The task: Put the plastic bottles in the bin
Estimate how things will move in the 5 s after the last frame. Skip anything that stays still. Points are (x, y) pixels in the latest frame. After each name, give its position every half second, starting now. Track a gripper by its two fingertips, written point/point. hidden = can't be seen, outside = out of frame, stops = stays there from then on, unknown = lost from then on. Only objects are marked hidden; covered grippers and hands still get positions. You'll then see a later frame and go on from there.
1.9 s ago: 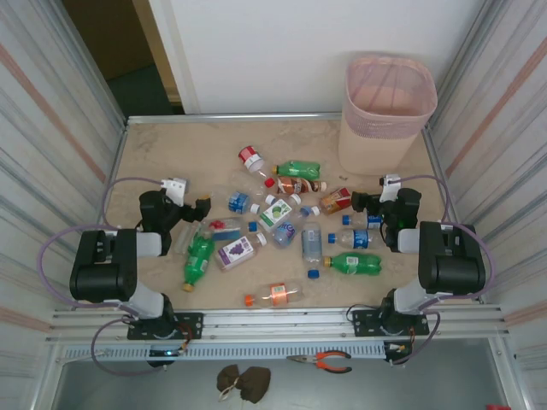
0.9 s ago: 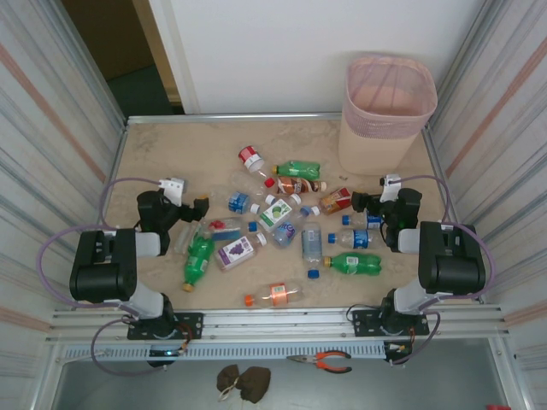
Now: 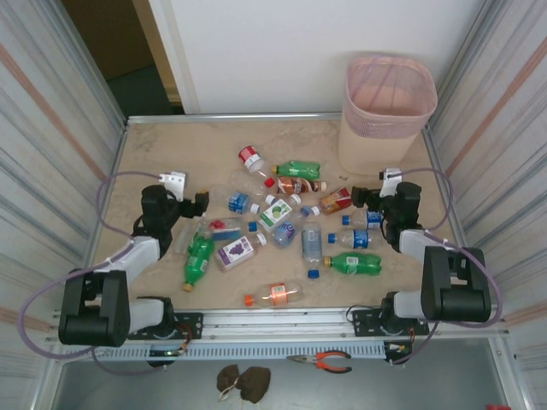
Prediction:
clear square bottle with green and white label: (189, 232) (189, 232) (189, 232) (188, 232) (192, 217) (205, 181) (220, 160) (238, 162) (257, 165) (279, 153) (331, 108)
robot's left gripper: (176, 186)/(204, 192) (179, 201)/(207, 203) (174, 228)/(199, 228) (177, 229)/(196, 229) (184, 224)/(197, 224) (185, 189)/(196, 189) (217, 145)/(221, 150) (254, 155)/(254, 166) (262, 158)/(261, 172) (260, 149)/(260, 175) (222, 147)/(235, 169)
robot's right gripper: (357, 186)/(384, 184) (346, 189)/(373, 188) (345, 196)/(371, 196) (346, 196)/(371, 197) (346, 194)/(371, 196) (333, 186)/(357, 182) (292, 183)/(306, 165) (276, 181)/(283, 156) (275, 182)/(276, 167) (275, 179)/(277, 169) (345, 109)/(354, 106)

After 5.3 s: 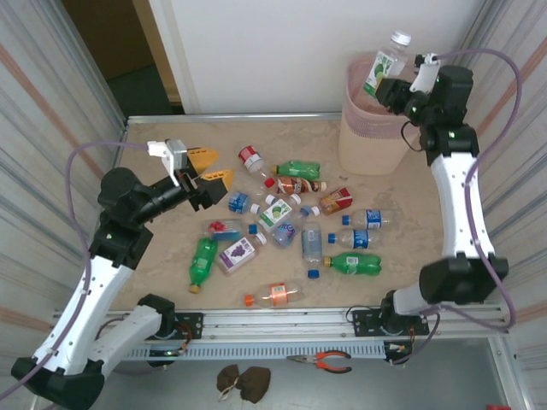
clear square bottle with green and white label: (382, 73) (376, 77) (368, 96) (361, 113) (361, 117) hidden hidden hidden hidden hidden hidden
green soda bottle with yellow cap: (203, 263) (203, 263) (203, 263) (203, 263) (203, 263) (203, 263) (203, 263) (203, 263) (203, 264) (202, 265) (201, 251)
robot's left gripper: (218, 155)/(232, 173) (226, 168)/(238, 181) (228, 173)/(240, 184) (228, 175)/(241, 183) (221, 179)/(235, 186) (213, 192)/(229, 198) (196, 213)/(217, 215) (190, 251)/(214, 247) (187, 272)/(210, 266) (190, 276)/(213, 270) (193, 265)/(212, 260)
robot's right gripper: (381, 83)/(390, 85) (374, 84)/(382, 87) (364, 110)/(372, 113) (360, 130)/(368, 132) (358, 134)/(367, 137) (362, 121)/(374, 124) (371, 105)/(385, 108) (370, 104)/(385, 106) (360, 115)/(375, 117) (352, 125)/(367, 126) (340, 131)/(356, 131)

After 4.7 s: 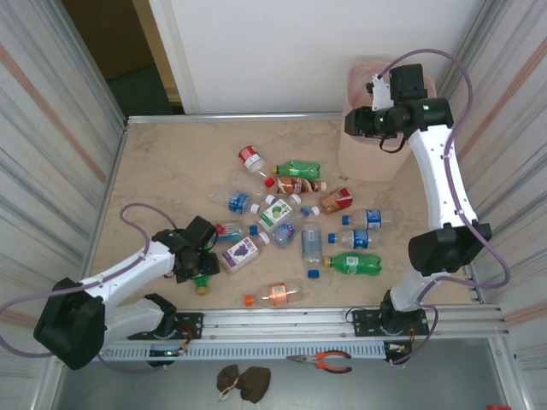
green soda bottle with yellow cap: (202, 265) (201, 243) (220, 214) (239, 186) (258, 157) (262, 154) (271, 146) (320, 109) (374, 76) hidden hidden
robot's left gripper: (192, 275)/(213, 270) (194, 251)/(213, 247) (228, 199)/(242, 205) (258, 164)/(266, 179) (265, 162)/(272, 179) (266, 160)/(273, 177) (264, 156)/(275, 178) (253, 159)/(266, 183) (248, 165)/(262, 188) (246, 169)/(260, 191) (244, 174)/(260, 193)
robot's right gripper: (348, 126)/(363, 128) (332, 139)/(348, 137) (305, 159)/(318, 156) (276, 178)/(285, 153) (260, 155)/(269, 130) (252, 148)/(258, 131) (254, 146)/(261, 130) (315, 91)/(329, 84) (383, 43)/(399, 45) (375, 82)/(391, 85) (364, 127)/(379, 129)

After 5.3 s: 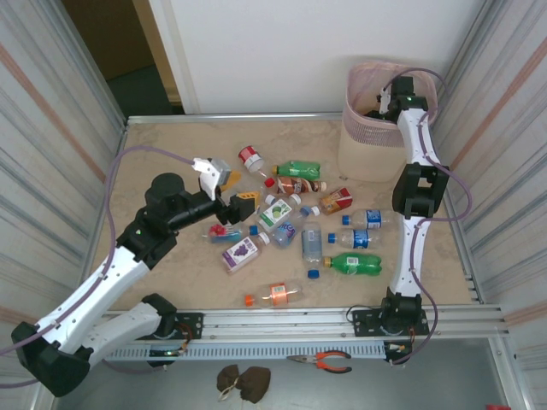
robot's left gripper: (242, 177)/(259, 195) (238, 192)/(256, 206) (234, 209)/(253, 220) (232, 233)/(250, 240) (231, 245)/(250, 255) (233, 251)/(253, 264) (228, 254)/(250, 267) (227, 255)/(250, 268) (228, 264)/(249, 277) (230, 269)/(247, 280) (230, 262)/(247, 272)
robot's right gripper: (364, 130)/(380, 132) (363, 130)/(382, 132) (370, 103)/(392, 104) (370, 83)/(394, 81) (367, 101)/(393, 97) (366, 119)/(391, 115) (364, 124)/(389, 121) (362, 124)/(388, 121) (359, 128)/(385, 125) stops

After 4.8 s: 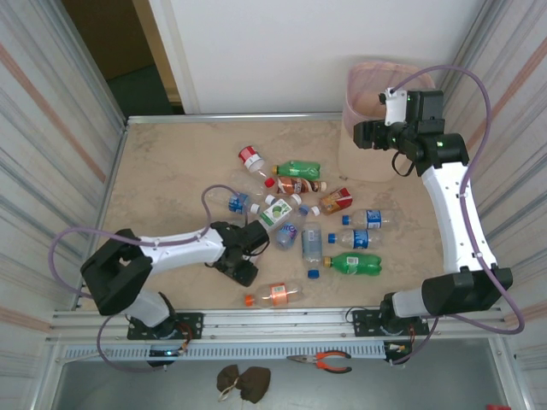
clear square bottle with purple grape label: (244, 257) (256, 227) (267, 189) (281, 182) (295, 177) (299, 174) (300, 175) (303, 170) (343, 112) (383, 93) (406, 90)
robot's left gripper: (230, 268)/(246, 279) (240, 242)/(258, 253) (265, 198)/(279, 214) (290, 187)/(295, 212) (307, 183)/(310, 208) (309, 183)/(312, 208) (311, 184)/(312, 210) (303, 178)/(308, 209) (270, 182)/(282, 213) (261, 184)/(275, 212) (257, 178)/(273, 204)
robot's right gripper: (359, 130)/(384, 127) (357, 129)/(383, 124) (337, 138)/(358, 120) (318, 177)/(324, 136) (304, 191)/(304, 150) (299, 190)/(298, 157) (295, 185)/(295, 159) (294, 181)/(296, 156) (329, 109)/(342, 94) (391, 59)/(412, 59) (391, 102)/(411, 104)

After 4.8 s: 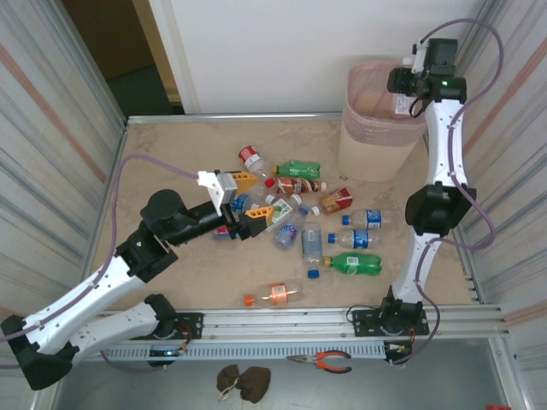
clear bottle with orange label and cap: (275, 295) (275, 295) (275, 295) (275, 295) (275, 295) (275, 295) (275, 295) (275, 295) (275, 294) (278, 282) (284, 249)
robot's left gripper: (258, 181)/(274, 209) (257, 177)/(273, 200) (251, 176)/(269, 194) (250, 185)/(268, 200) (244, 202)/(261, 216) (253, 241)/(269, 259) (257, 283)/(267, 307) (243, 293)/(255, 316) (246, 303)/(253, 315) (249, 304)/(254, 312) (268, 270)/(274, 277)
robot's right gripper: (396, 80)/(416, 82) (386, 122)/(405, 124) (382, 131)/(402, 133) (383, 119)/(406, 120) (382, 103)/(408, 103) (375, 116)/(402, 116) (376, 127)/(402, 129) (375, 132)/(400, 133) (373, 135)/(397, 136) (370, 135)/(394, 136) (349, 132)/(370, 132)

